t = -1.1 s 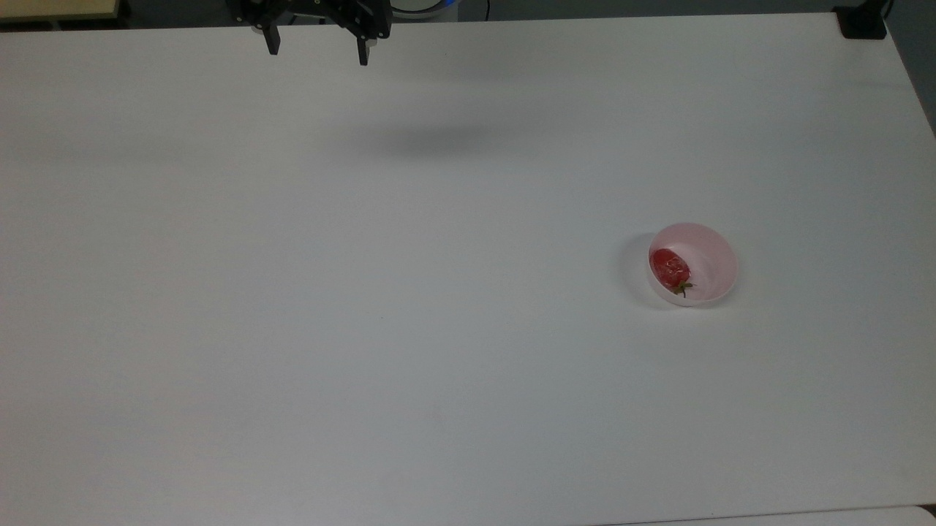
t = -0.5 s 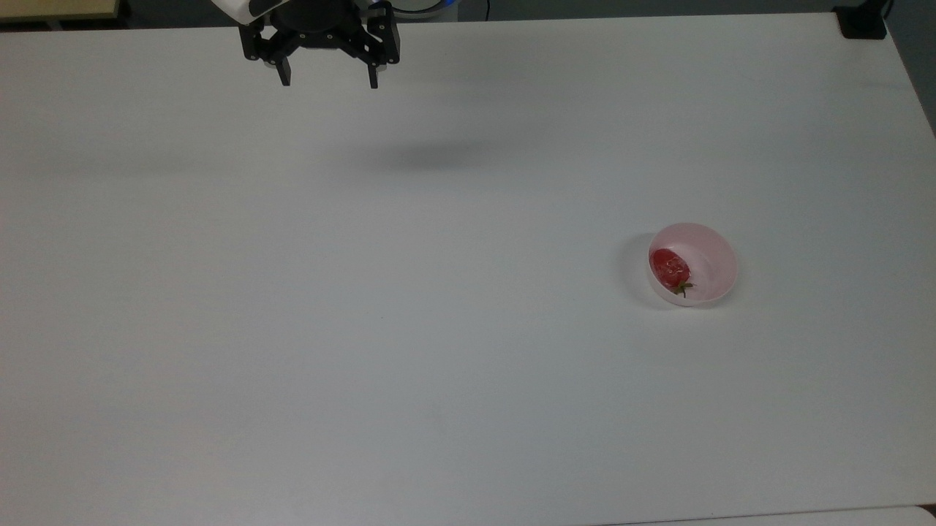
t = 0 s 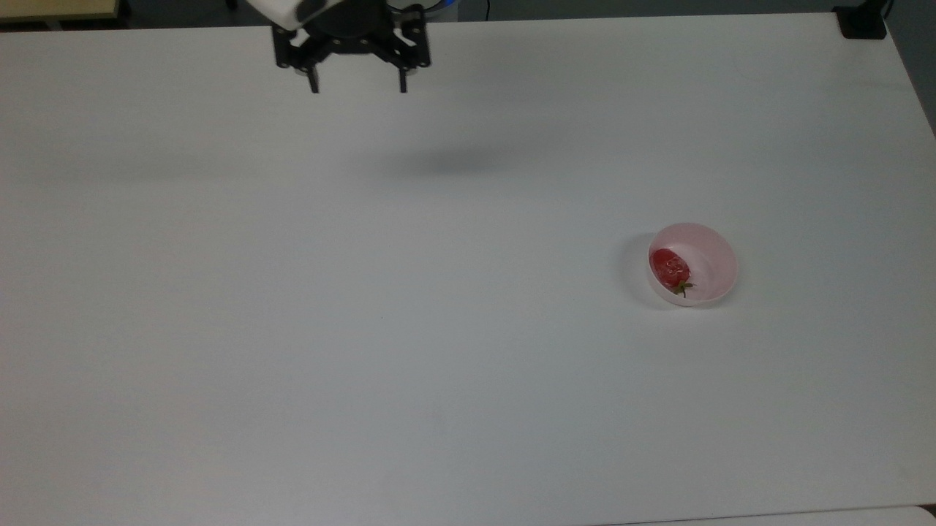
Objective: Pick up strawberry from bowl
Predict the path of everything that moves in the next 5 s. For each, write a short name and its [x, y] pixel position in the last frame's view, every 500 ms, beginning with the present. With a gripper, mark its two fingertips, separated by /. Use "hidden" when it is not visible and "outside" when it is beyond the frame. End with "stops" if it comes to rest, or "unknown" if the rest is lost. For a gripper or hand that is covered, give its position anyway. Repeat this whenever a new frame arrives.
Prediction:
red strawberry: [670, 270] [670, 270] [670, 270] [670, 270] [670, 270] [673, 272] [685, 271] [685, 261] [575, 226] [450, 191] [451, 180]
gripper: [323, 90]/[402, 90] [520, 161]/[592, 151] [635, 227]/[699, 216] [667, 263]/[723, 254] [660, 271]/[705, 264] [661, 275]/[691, 269] [664, 275]/[689, 271] [691, 268]/[718, 262] [532, 241]/[560, 235] [429, 190]/[455, 184] [420, 189]/[473, 178]

